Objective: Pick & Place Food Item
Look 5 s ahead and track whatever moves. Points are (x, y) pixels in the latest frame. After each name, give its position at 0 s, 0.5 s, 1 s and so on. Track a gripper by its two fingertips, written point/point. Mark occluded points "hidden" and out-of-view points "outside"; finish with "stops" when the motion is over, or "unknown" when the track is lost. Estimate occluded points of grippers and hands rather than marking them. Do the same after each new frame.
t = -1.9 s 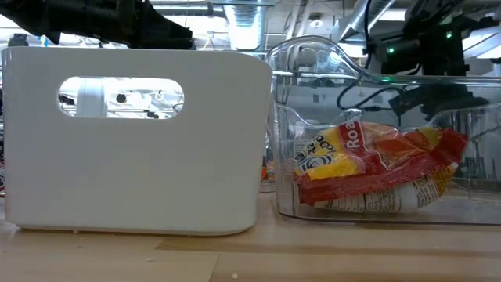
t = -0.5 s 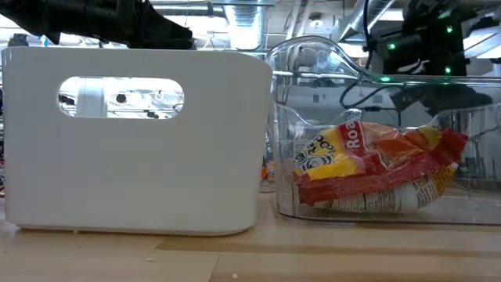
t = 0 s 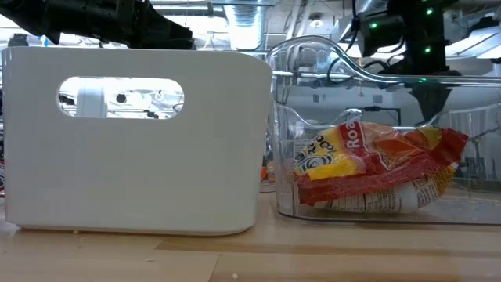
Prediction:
wrapped snack bar: hidden hidden (404, 139) (389, 120) (374, 105) (359, 96) (345, 90) (343, 95) (340, 106) (334, 127) (325, 143)
robot's right gripper: (429, 128)/(429, 128) (432, 140)/(432, 140) (410, 119)/(410, 119) (412, 115)/(412, 115) (372, 77)/(372, 77) (352, 55)/(352, 55) (355, 56)/(355, 56) (352, 62)/(352, 62) (355, 87)/(355, 87) (357, 90)/(357, 90) (364, 92)/(361, 90)

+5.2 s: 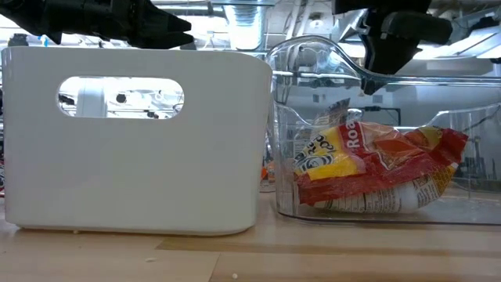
robot's left gripper: (193, 38)/(191, 27) (192, 42)/(190, 31) (192, 43)/(190, 33) (196, 47)/(194, 38) (197, 50)/(195, 41) (197, 50)/(195, 41) (197, 50)/(195, 41) (197, 50)/(195, 42) (197, 50)/(195, 42) (197, 49)/(196, 40) (198, 28)/(198, 13)
robot's right gripper: (365, 93)/(362, 89) (371, 95)/(370, 90) (386, 119)/(385, 116) (376, 126)/(373, 127) (362, 152)/(358, 152) (361, 175)/(359, 175) (360, 179)/(358, 179) (359, 179)/(358, 179) (363, 179)/(363, 179) (367, 141)/(367, 141) (340, 87)/(340, 87)

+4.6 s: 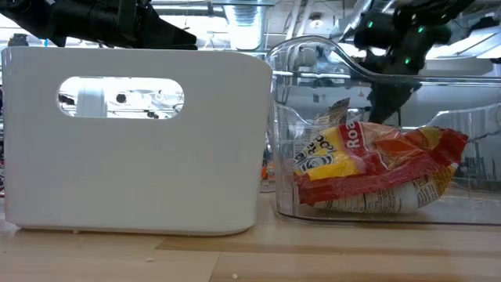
iridescent metal spoon: hidden (338, 83) (320, 70) (308, 59) (307, 55) (308, 54) (308, 54) (301, 61) (281, 60) (245, 37) (209, 0)
robot's left gripper: (197, 49)/(196, 40) (198, 25)/(198, 9) (224, 29)/(226, 10) (259, 36)/(264, 15) (266, 34)/(270, 14) (269, 29)/(271, 19) (270, 23)/(270, 23) (270, 26)/(270, 26) (264, 32)/(264, 32) outside outside
robot's right gripper: (366, 130)/(366, 130) (333, 81)/(333, 81) (311, 72)/(311, 72) (299, 59)/(299, 59) (299, 60)/(299, 60) (300, 60)/(300, 60) (300, 60)/(300, 59) (301, 59)/(302, 54) (318, 56)/(321, 50) (331, 55)/(336, 50) (332, 55)/(338, 51)

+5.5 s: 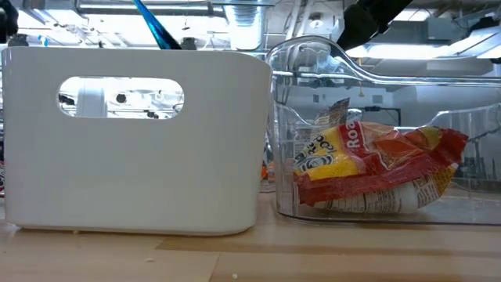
iridescent metal spoon: (145, 13) (160, 13) (163, 29) (166, 53) (168, 70) (171, 75) (168, 80) (172, 80) (181, 84) (187, 91) (181, 122)

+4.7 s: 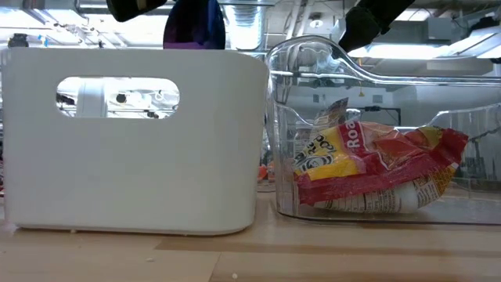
iridescent metal spoon: (190, 94) (179, 132) hidden hidden hidden hidden hidden hidden hidden hidden hidden
robot's left gripper: outside (200, 5)/outside (201, 10)/outside (171, 37)/(166, 26) (107, 64)/(104, 48) outside outside outside outside outside outside
robot's right gripper: (333, 57)/(339, 53) (333, 57)/(339, 53) (333, 57)/(339, 52) (333, 57)/(339, 52) (333, 66)/(341, 62) (321, 58)/(330, 55) (317, 51)/(325, 47) stops

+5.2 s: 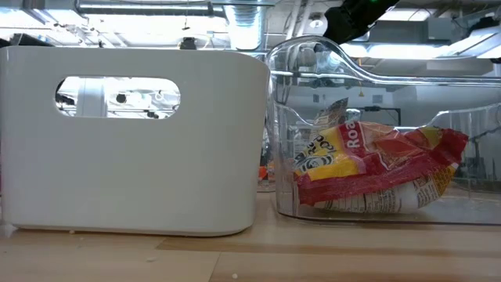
red and yellow ramen packet: hidden (12, 45) (112, 34) (213, 22) (296, 30) (332, 30) (346, 55) (356, 83) (358, 99) (359, 108) (360, 110)
robot's left gripper: outside outside (103, 1)/(103, 1) outside (287, 10)/(286, 10) (311, 5)/(311, 5) (335, 30)/(335, 30) (330, 62)/(330, 62) (324, 78)/(323, 78) (329, 72)/(313, 68) outside
robot's right gripper: (316, 51)/(325, 48) (316, 51)/(324, 48) (320, 53)/(328, 49) (343, 58)/(349, 56) (361, 63)/(367, 62) stops

